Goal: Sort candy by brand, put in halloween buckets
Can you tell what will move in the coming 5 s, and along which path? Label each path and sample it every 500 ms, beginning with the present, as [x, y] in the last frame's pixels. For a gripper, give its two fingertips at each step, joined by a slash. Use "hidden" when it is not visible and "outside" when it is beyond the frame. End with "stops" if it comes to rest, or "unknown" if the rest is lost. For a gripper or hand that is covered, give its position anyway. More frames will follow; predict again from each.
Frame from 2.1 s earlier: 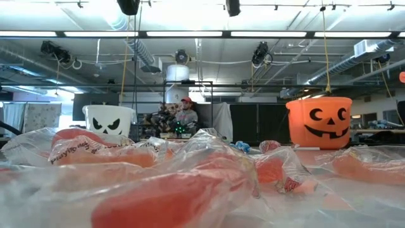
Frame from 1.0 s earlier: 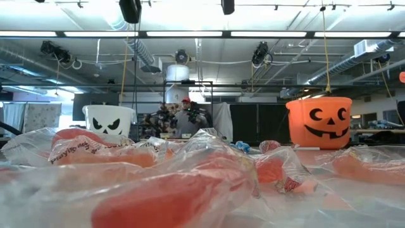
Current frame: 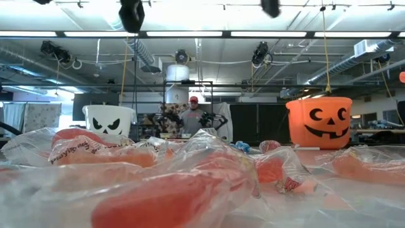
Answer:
wrapped orange gummy candy: [172, 151] [172, 151] [172, 151] [172, 151] [172, 151] [177, 151] [180, 151] [180, 151] [182, 150] [185, 150] [188, 149]
robot's left gripper: outside [150, 10]/outside [132, 50]/[127, 34] [120, 77]/[113, 65] [72, 133]/[51, 123] [70, 163]/[55, 161] [69, 161]/[69, 161] [143, 32]/[143, 32] outside [108, 80]/[98, 72] [94, 171]/[85, 172]
robot's right gripper: outside outside outside outside [357, 9]/[366, 20] [336, 7]/[344, 19] [330, 6]/[336, 18] outside outside outside/[213, 21] outside/[217, 15]

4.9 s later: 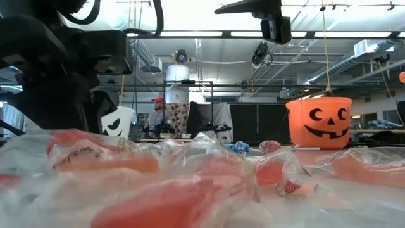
wrapped red-orange gummy candy: hidden [138, 53] hidden hidden hidden [263, 25] [322, 20] hidden hidden hidden hidden
wrapped red gummy candy: [68, 148] [67, 146] [67, 146] [67, 146] [67, 146] [67, 146] [67, 146] [67, 146] [67, 146] [74, 146] [92, 147]
orange gummy in printed wrapper: [106, 161] [108, 158] [108, 158] [108, 158] [108, 158] [108, 158] [108, 158] [108, 158] [108, 158] [113, 158] [125, 160]
robot's left gripper: [97, 165]/[84, 165] [149, 54]/[148, 52] outside outside outside [126, 22]/[119, 5] [104, 23]/[99, 10] [93, 40]/[84, 20] [52, 103]/[18, 87] [77, 157]/[34, 155] [76, 178]/[73, 177]
robot's right gripper: outside/[217, 15] outside/[218, 12] outside/[203, 0] outside [204, 11]/[204, 11] [261, 7]/[261, 7] [349, 13]/[349, 13] outside [368, 24]/[377, 34] [345, 6]/[353, 21] [341, 6]/[350, 21]

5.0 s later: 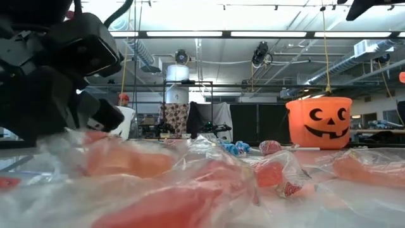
wrapped red gummy candy: hidden [165, 28] hidden hidden hidden [376, 3] hidden hidden hidden hidden hidden
wrapped orange gummy candy: [191, 149] hidden hidden hidden hidden hidden hidden hidden hidden hidden [231, 92]
robot's left gripper: [76, 178]/[73, 177] [155, 29]/[155, 29] outside outside outside outside [129, 19]/outside [140, 24]/[133, 1] [119, 11]/outside [99, 22]/[94, 7] [98, 23]/[93, 6]
robot's right gripper: [341, 6]/[350, 21] outside outside outside outside outside outside outside [236, 39]/[247, 65] [182, 124]/[200, 144] [211, 123]/[211, 124]

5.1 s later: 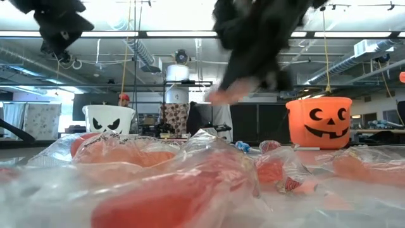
wrapped green gummy candy: hidden hidden hidden hidden [199, 119] [218, 54] [222, 32] [275, 46] hidden hidden hidden
robot's left gripper: [92, 28]/[84, 9] [112, 76]/[100, 63] [138, 100]/[126, 90] [146, 112]/[125, 109] [166, 178]/[157, 180] [206, 70]/[206, 68] [217, 43]/[217, 41] [209, 36]/[207, 27] [144, 51]/[137, 36] [105, 46]/[94, 26] [8, 25]/outside
robot's right gripper: [225, 93]/[226, 94] outside outside outside [383, 12]/[404, 29] outside/[269, 22] [208, 16]/[226, 49] [257, 55]/[258, 56] outside outside outside

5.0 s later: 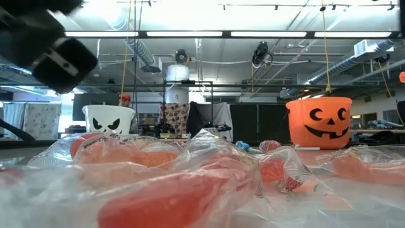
wrapped green gummy candy: hidden hidden hidden [175, 30] [200, 12] [241, 6] [273, 13] hidden hidden hidden hidden
wrapped red gummy candy: [85, 149] [85, 149] [88, 153] [88, 150] [89, 149] [89, 149] [89, 149] [89, 149] [89, 149] [105, 153] [155, 117]
orange gummy in printed wrapper: [125, 155] [125, 155] [128, 164] [128, 160] [128, 159] [128, 159] [128, 159] [128, 159] [128, 159] [128, 163] [128, 164]
robot's left gripper: [8, 25]/outside outside outside [119, 94]/[119, 94] [200, 19]/[200, 19] outside [179, 43]/[174, 29] [168, 54]/[159, 38] [164, 65]/[153, 47] [127, 144]/[92, 121] [144, 183]/[142, 181]
robot's right gripper: outside [393, 41]/outside [399, 41]/outside [331, 11]/[345, 31] outside/[238, 12] outside/[219, 8] [290, 31]/[290, 31] outside outside [397, 11]/outside [374, 18]/[389, 31]

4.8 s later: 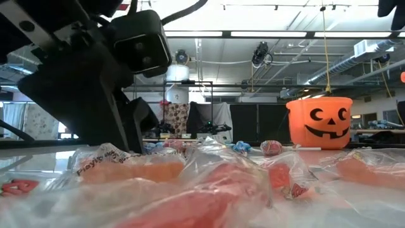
wrapped red gummy candy: [118, 155] [212, 61] hidden hidden hidden hidden hidden hidden hidden hidden hidden
wrapped green gummy candy: hidden hidden hidden hidden hidden hidden hidden hidden hidden [60, 177] [145, 72]
orange gummy in printed wrapper: [128, 167] [128, 160] [128, 160] [128, 160] [128, 160] [128, 160] [128, 160] [128, 160] [128, 163] [137, 166] hidden
robot's left gripper: [140, 191]/[122, 186] [214, 66]/[214, 61] outside outside [211, 23]/[206, 2] [184, 24]/outside outside outside outside outside [188, 28]/[188, 27]
robot's right gripper: [385, 17]/[400, 29] outside/[345, 14] outside outside [308, 27]/[309, 29] outside outside outside/[391, 7] outside/[394, 10] outside/[394, 9] outside

